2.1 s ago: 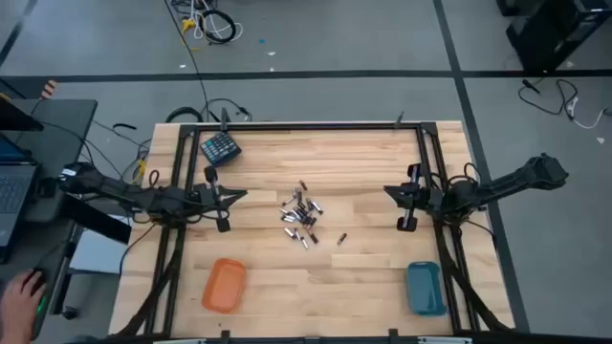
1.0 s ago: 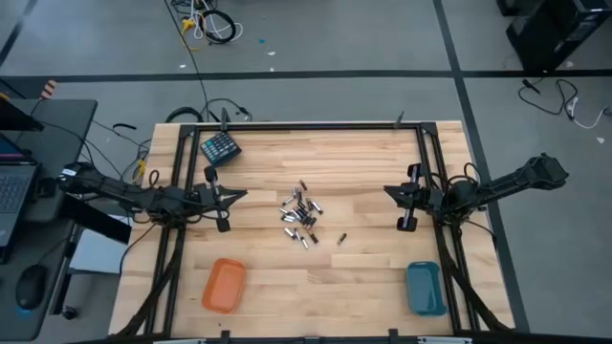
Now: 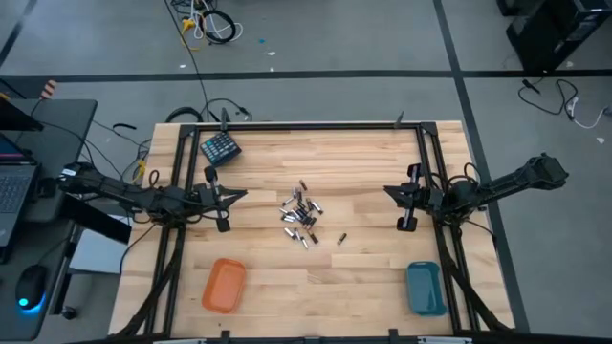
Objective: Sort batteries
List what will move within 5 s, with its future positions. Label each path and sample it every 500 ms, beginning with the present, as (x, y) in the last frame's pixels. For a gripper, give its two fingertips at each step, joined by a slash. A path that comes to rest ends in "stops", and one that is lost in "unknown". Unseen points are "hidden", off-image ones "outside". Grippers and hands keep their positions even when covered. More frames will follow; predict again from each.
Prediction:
robot's left gripper: (248, 192)/(248, 192) (248, 192)/(248, 192) (248, 192)/(248, 192) (248, 194)/(248, 194) (252, 201)/(252, 202) (280, 211)/(280, 211) (288, 232)/(288, 232) (292, 232)/(291, 235) (293, 229)/(289, 237) (292, 229)/(288, 237) (293, 234)/(289, 241)
robot's right gripper: (384, 188)/(384, 187) (384, 188)/(384, 187) (384, 188)/(384, 187) (384, 188)/(384, 187) (384, 187)/(384, 187) (394, 180)/(395, 180) stops

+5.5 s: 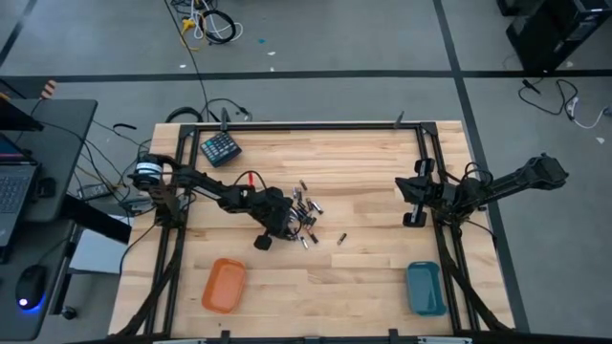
silver battery: (290, 233) (286, 231) hidden hidden (225, 276) stops
robot's left gripper: (289, 237)/(289, 238) (286, 234)/(286, 235) (244, 257)/(244, 258) (224, 272)/(223, 274) (227, 268)/(225, 273) (238, 265)/(235, 272) (262, 223)/(261, 229) (282, 214)/(281, 221) (289, 219)/(288, 225) (282, 218)/(281, 224) (283, 217)/(282, 223)
robot's right gripper: (395, 180)/(395, 179) (395, 180)/(395, 180) (395, 180)/(395, 179) (395, 180)/(395, 180) (395, 180)/(395, 180) (394, 180)/(394, 179) (364, 177)/(364, 177) (341, 181)/(341, 181) (351, 189)/(352, 188) stops

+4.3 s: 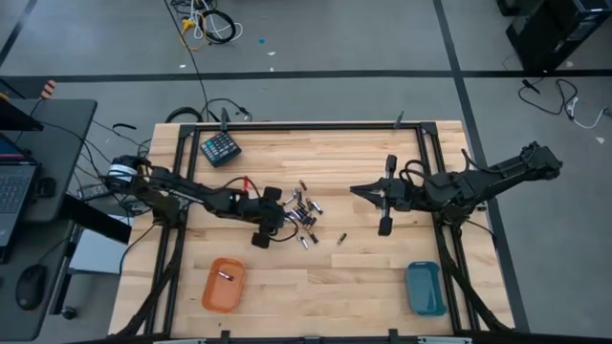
silver battery: (288, 219) (288, 219) (288, 219) (288, 218) (288, 216) (288, 215) (288, 215) (289, 216) (288, 219) (280, 228) (268, 240)
silver battery: (317, 207) (317, 207) (317, 207) (317, 207) (317, 207) (320, 206) (323, 204) (329, 201) (335, 197) (341, 193) (348, 189)
slim silver battery: (288, 202) (288, 202) (288, 202) (288, 202) (288, 202) (288, 202) (287, 200) (285, 197) (283, 182) (281, 165) (279, 151)
slim silver battery: (285, 212) (285, 212) (285, 212) (285, 212) (285, 211) (285, 210) (284, 207) (282, 203) (278, 189) (273, 174) (268, 162)
robot's left gripper: (285, 218)/(283, 224) (283, 217)/(282, 223) (283, 218)/(282, 224) (286, 219)/(285, 225) (284, 221)/(284, 222) (284, 222)/(284, 222) (285, 220)/(284, 227) (290, 215)/(291, 223) (290, 218)/(290, 219) (290, 223)/(290, 224) (244, 249)/(244, 249)

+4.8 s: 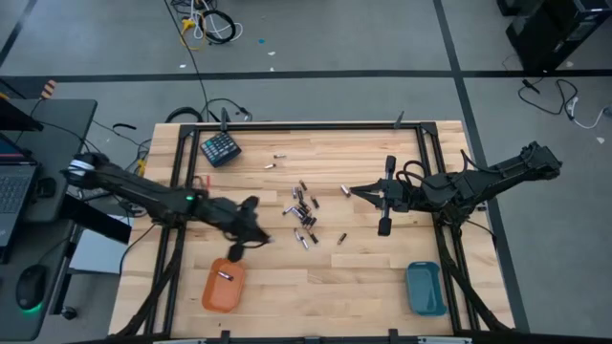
silver battery: (268, 240) hidden (217, 281) (221, 281) (224, 281) stops
silver battery: (345, 191) (353, 186) hidden (373, 174) (378, 171) (387, 167) (397, 161) (406, 156) (412, 153) stops
slim silver battery: (279, 156) (278, 145) (276, 135) stops
slim silver battery: (270, 166) (266, 156) (264, 147) (262, 141) stops
robot's left gripper: (268, 239)/(267, 240) (226, 269)/(226, 270) (228, 267)/(226, 273) (238, 253)/(237, 260) (246, 235)/(245, 242) (246, 234)/(246, 241) (248, 229)/(248, 236) (252, 212)/(253, 219) (251, 210)/(252, 217) stops
robot's right gripper: (350, 191)/(350, 191) (349, 190)/(349, 189) (348, 179)/(348, 179) (346, 152)/(346, 151) (373, 160)/(374, 160) (381, 165)/(385, 162) (345, 175)/(348, 171) (293, 195)/(293, 188) (281, 208)/(281, 201) (284, 216)/(284, 207) (286, 218)/(285, 210)

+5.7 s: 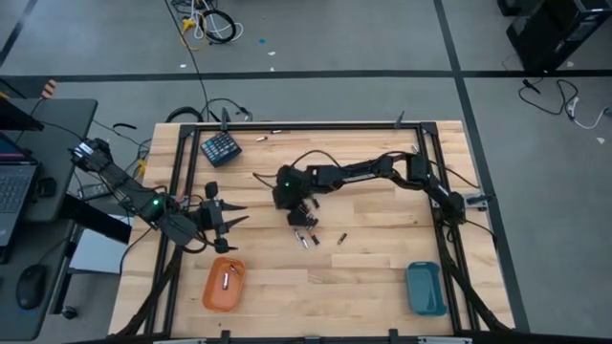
silver battery: hidden (261, 217) (258, 213) (258, 211) (254, 213) (252, 240) (234, 263) (221, 283) (228, 287) (230, 291) (232, 292)
robot's left gripper: (247, 208)/(248, 216) (248, 214)/(250, 221) (258, 211)/(259, 219) (268, 208)/(269, 216) (267, 212)/(268, 214) (256, 244)/(256, 245) (214, 281)/(213, 282) (220, 269)/(219, 275) (242, 269)/(237, 277) stops
robot's right gripper: (277, 206)/(277, 206) (259, 214)/(259, 214) (258, 212)/(258, 212) (257, 212)/(257, 212) (256, 212)/(255, 209) (264, 215)/(262, 207) (280, 216)/(278, 208) (283, 209)/(284, 201) (279, 224)/(281, 215) (281, 219)/(285, 211) (287, 195)/(292, 190)

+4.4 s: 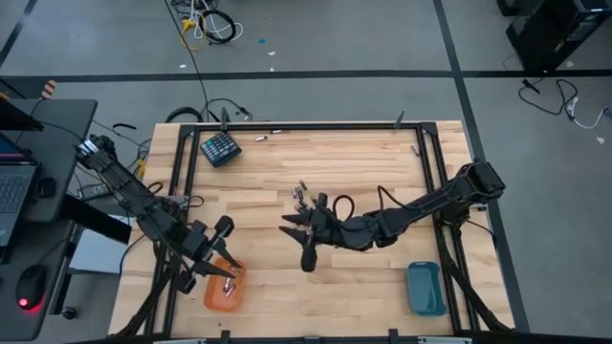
robot's right gripper: (280, 225)/(283, 217) (286, 198)/(291, 193) (291, 187)/(297, 184) (286, 192)/(291, 189) (285, 191)/(291, 188) (286, 191)/(291, 188) (286, 188)/(291, 185) (291, 183)/(296, 182) (284, 189)/(288, 187) (278, 211)/(282, 205) (281, 240)/(285, 232)

